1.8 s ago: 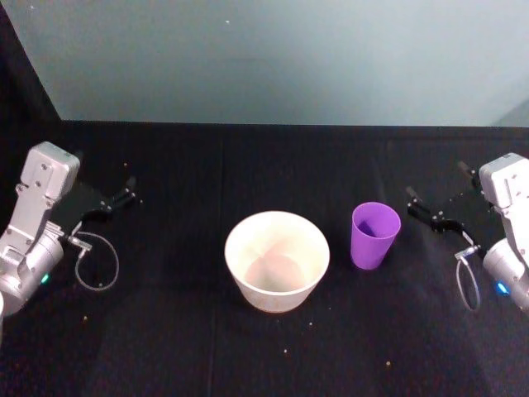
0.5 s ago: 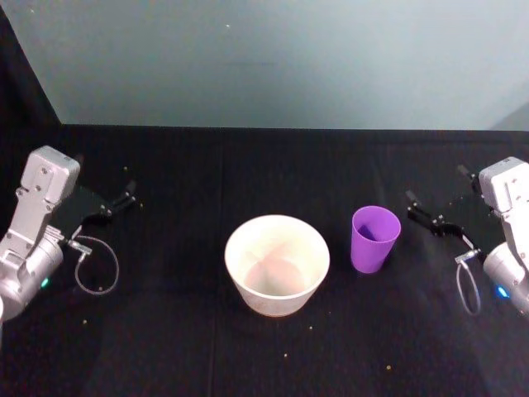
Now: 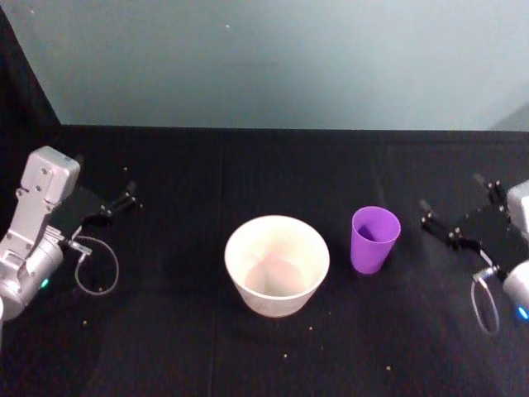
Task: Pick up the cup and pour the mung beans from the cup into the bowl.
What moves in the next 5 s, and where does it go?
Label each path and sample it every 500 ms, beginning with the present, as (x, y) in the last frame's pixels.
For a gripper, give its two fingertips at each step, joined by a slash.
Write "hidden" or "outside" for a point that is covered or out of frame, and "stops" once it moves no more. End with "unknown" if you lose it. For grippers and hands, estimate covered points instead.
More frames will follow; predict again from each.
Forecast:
purple cup: (374, 237) (374, 237) (374, 236) (374, 236) (373, 235) (371, 234) (371, 234) (374, 231) (384, 211) (395, 176) (407, 142)
right gripper: (422, 202)/(477, 175) (401, 246)/(446, 218) (383, 241)/(426, 212) (365, 235)/(406, 207) (350, 231)/(389, 203) (346, 233)/(384, 206) (346, 231)/(382, 210) (350, 226)/(383, 209) (358, 206)/(394, 190) (367, 171)/(405, 153) (375, 136)/(416, 117)

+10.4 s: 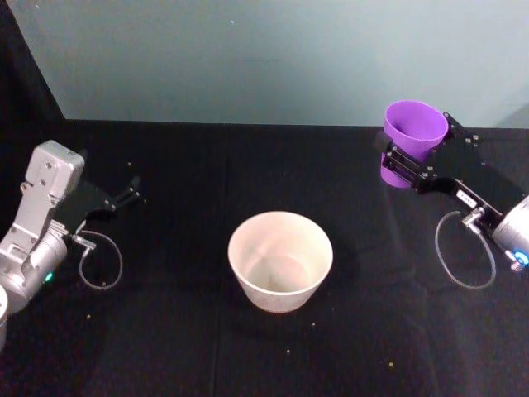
purple cup: (411, 143) (410, 145) (409, 146) (406, 143) (398, 145) (365, 164) (338, 181) (338, 189) (337, 196) (334, 200) (333, 200)
mung beans: hidden hidden hidden hidden hidden hidden (347, 189) (339, 198) (326, 215) (304, 241) (283, 266)
right gripper: (379, 137)/(420, 117) (378, 139)/(420, 119) (378, 141)/(419, 121) (375, 137)/(416, 118) (367, 141)/(406, 119) (339, 173)/(370, 138) (316, 199)/(338, 156) (318, 203)/(327, 165) (320, 206)/(317, 175) (323, 209)/(310, 183) (326, 206)/(307, 187)

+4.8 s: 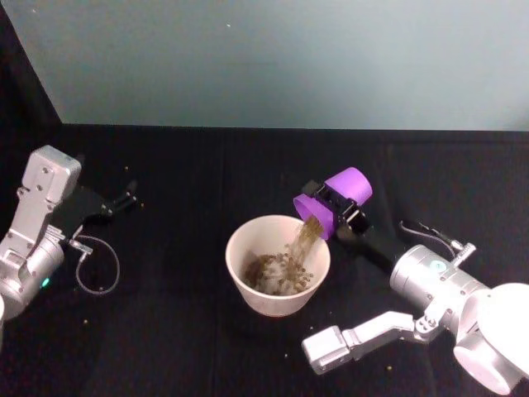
purple cup: (333, 201) (334, 199) (337, 196) (367, 182) (392, 181) (398, 207) (393, 224) (382, 234) (380, 239) stops
mung beans: (288, 260) (277, 275) stops
right gripper: (325, 208)/(308, 185) (326, 203)/(306, 189) (329, 196)/(308, 188) (354, 196)/(357, 159) (370, 193)/(397, 153) (372, 205)/(405, 183) (367, 219)/(402, 202) (358, 231)/(392, 211) (354, 235)/(391, 207) (361, 220)/(401, 190) (405, 183)/(455, 162)

